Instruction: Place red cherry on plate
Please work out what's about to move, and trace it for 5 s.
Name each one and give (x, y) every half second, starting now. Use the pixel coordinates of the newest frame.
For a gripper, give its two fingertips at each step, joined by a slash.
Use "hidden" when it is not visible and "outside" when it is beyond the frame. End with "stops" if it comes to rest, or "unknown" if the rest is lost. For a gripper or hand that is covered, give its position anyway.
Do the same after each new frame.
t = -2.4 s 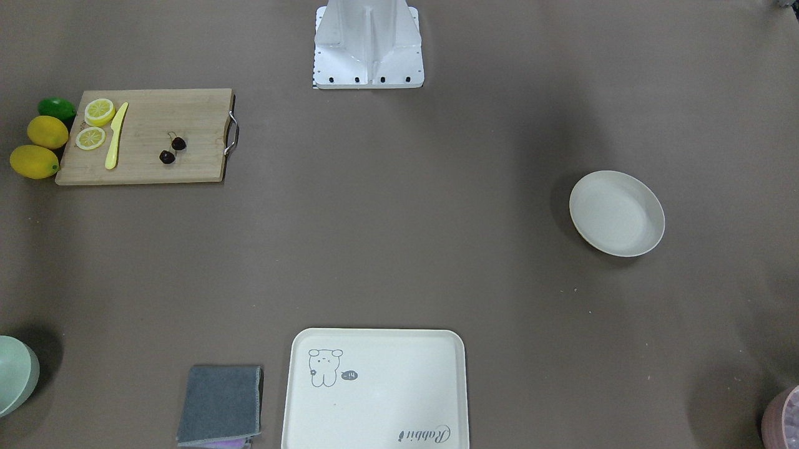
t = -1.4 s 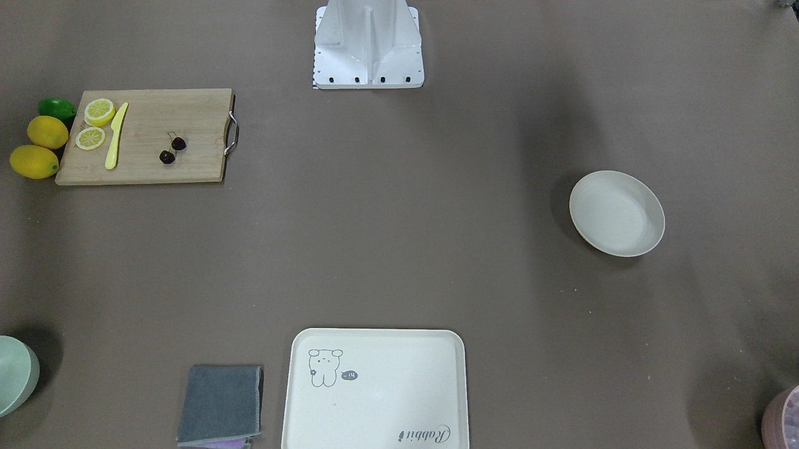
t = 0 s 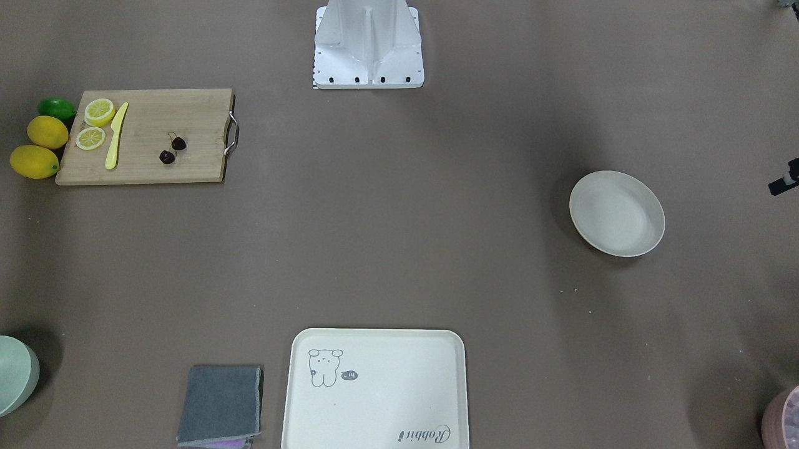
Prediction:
round cream plate: (617, 213) (617, 213) (617, 213) (617, 213) (617, 213) (617, 213) (612, 208) (607, 203) (590, 203) (507, 197) (425, 192)
robot's left gripper: (790, 212)/(753, 197) (737, 229)/(700, 218) (699, 229)/(664, 220) (686, 216)/(653, 206) (677, 215)/(645, 207) (669, 217)/(640, 210) (656, 217)/(646, 214) (648, 212)/(646, 211) (641, 207)/(640, 207) (576, 183)/(574, 183) (473, 184)/(471, 183)

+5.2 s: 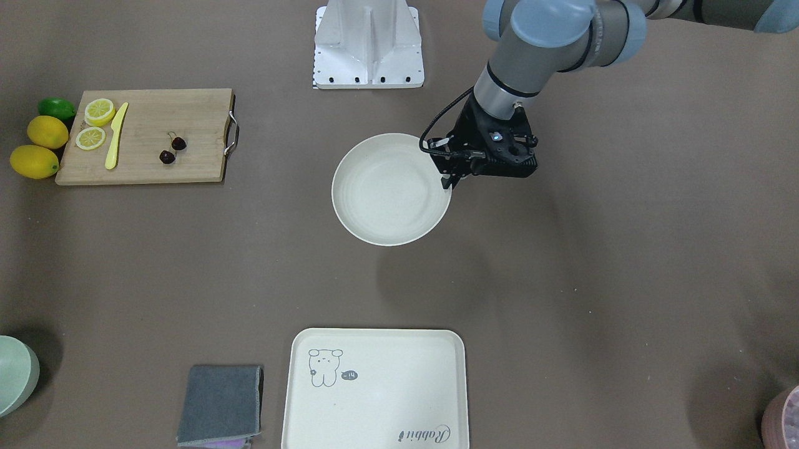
round cream plate: (392, 190) (374, 210) (372, 216) (370, 214) (371, 211) stops
robot's left gripper: (448, 187)/(446, 187) (424, 209)/(422, 209) (423, 220)/(421, 220) (417, 215)/(415, 215) (421, 212)/(420, 212) (436, 213)/(416, 209) (493, 196)/(455, 188) (593, 193)/(554, 181) (720, 186)/(682, 171) outside/(757, 162) outside

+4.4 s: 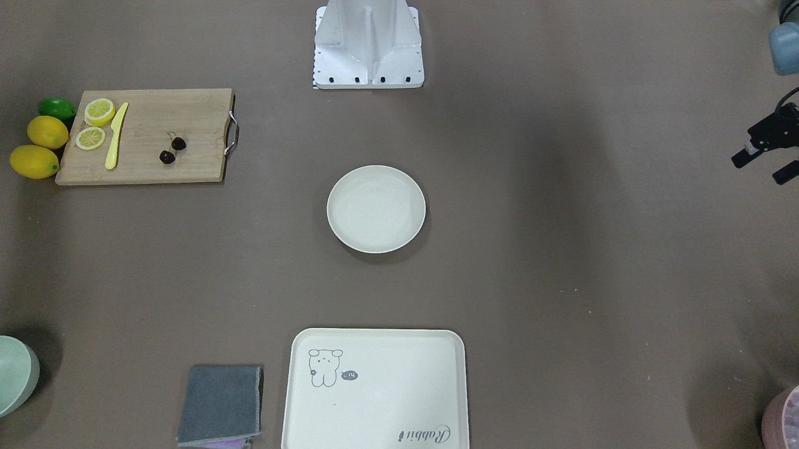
robot's left gripper: (783, 180)/(743, 165) outside/(791, 154) outside outside stops
robot's right gripper: outside outside outside outside outside (72, 157)/(14, 160) (150, 146)/(99, 144) (180, 140)/(135, 138) (185, 145)/(147, 143) (179, 148)/(168, 147) (181, 146)/(177, 146)

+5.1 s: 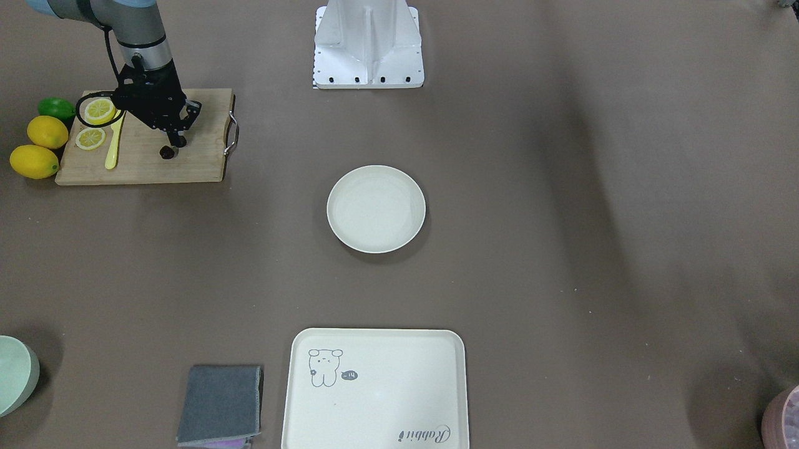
pair of dark red cherries: (172, 146) (146, 145) (120, 143) (125, 143) (264, 146) (319, 167) (351, 193) (375, 211) (377, 206) stops
robot's right gripper: (180, 146)/(176, 146) (140, 153)/(137, 153) (88, 146)/(85, 146) (162, 130)/(158, 130) (297, 141)/(294, 141) (342, 164)/(339, 164) (373, 204)/(371, 204) (387, 204)/(384, 204) (388, 197)/(386, 197) (388, 201)/(381, 202) (380, 201)/(338, 204)

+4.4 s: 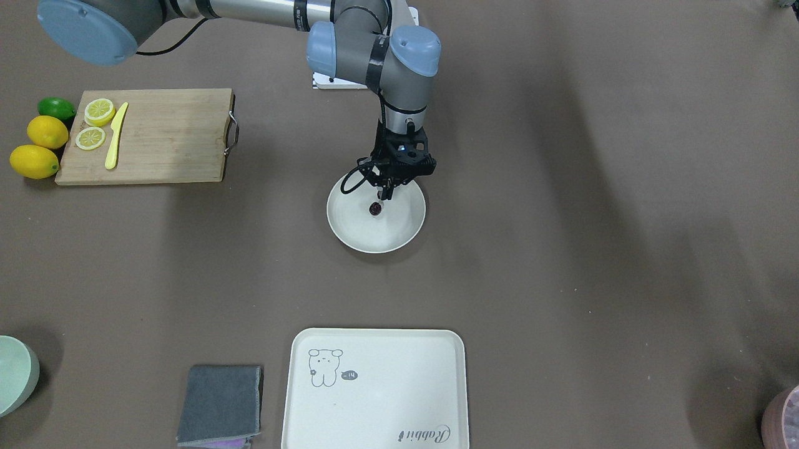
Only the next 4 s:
robot's right gripper: (386, 201)/(382, 201) (394, 202)/(360, 203) (289, 200)/(237, 207) (134, 211)/(73, 222) outside outside outside outside outside

